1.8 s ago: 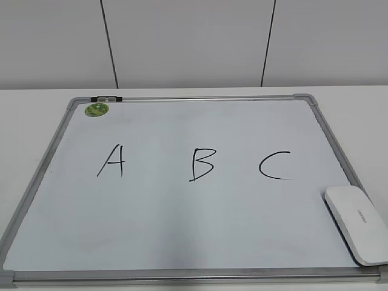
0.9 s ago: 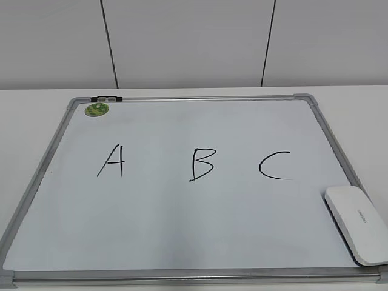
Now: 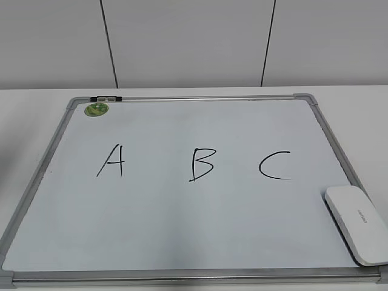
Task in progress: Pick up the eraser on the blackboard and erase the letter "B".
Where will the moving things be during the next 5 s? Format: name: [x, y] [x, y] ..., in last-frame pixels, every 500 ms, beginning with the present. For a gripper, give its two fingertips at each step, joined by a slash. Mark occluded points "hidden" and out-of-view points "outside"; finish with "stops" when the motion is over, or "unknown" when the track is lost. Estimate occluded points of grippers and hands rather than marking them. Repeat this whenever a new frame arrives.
robot's left gripper: outside [8, 126]/[33, 124] [34, 151]/[52, 150] [41, 154]/[54, 153] [46, 153]/[53, 152] [54, 154]/[55, 154] stops
robot's right gripper: outside outside outside outside outside outside outside outside [387, 208]/outside [352, 217]/outside [345, 223]/[383, 217]

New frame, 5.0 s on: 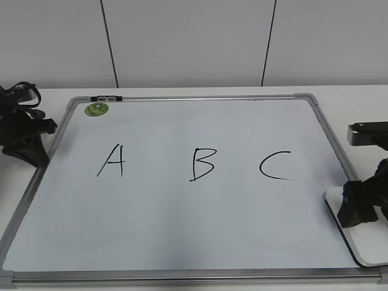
white board eraser: [359, 225] [359, 225] [358, 208] [303, 183] [248, 157] [222, 148] [217, 149] [198, 159] [179, 167] [210, 146] [213, 139]
robot's right gripper: [345, 224]/[382, 218] [344, 234]/[375, 229] [343, 216]/[373, 211] [282, 152]/[309, 145] [215, 144]/[238, 135] [213, 160]/[233, 148] [210, 155]/[229, 143] [169, 181]/[187, 163] [170, 179]/[188, 159] [209, 153]/[227, 139] [216, 150]/[235, 136]

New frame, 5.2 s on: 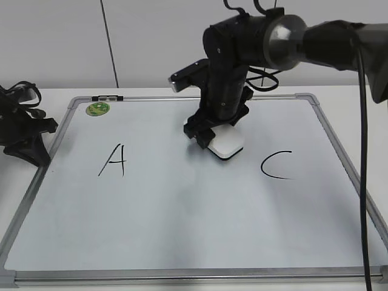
white board eraser: [214, 136] [244, 111] [317, 112] [349, 147] [343, 148] [333, 149] [327, 150] stops
robot's left gripper: [55, 154]/[56, 154] [55, 154]/[56, 154] [55, 154]/[56, 153] [55, 154]/[56, 153] [55, 154]/[56, 154] [55, 154]/[56, 154] [55, 154]/[56, 154] [54, 153]/[57, 152] [37, 101]/[55, 98] outside outside
robot's right gripper: [205, 145]/[225, 131] [217, 113]/[239, 98] [295, 117]/[323, 107] [332, 148]/[363, 145] [325, 153]/[354, 151] [316, 149]/[343, 148] [310, 153]/[338, 152] [315, 130]/[347, 128] [333, 93]/[367, 90] [386, 43]/outside outside

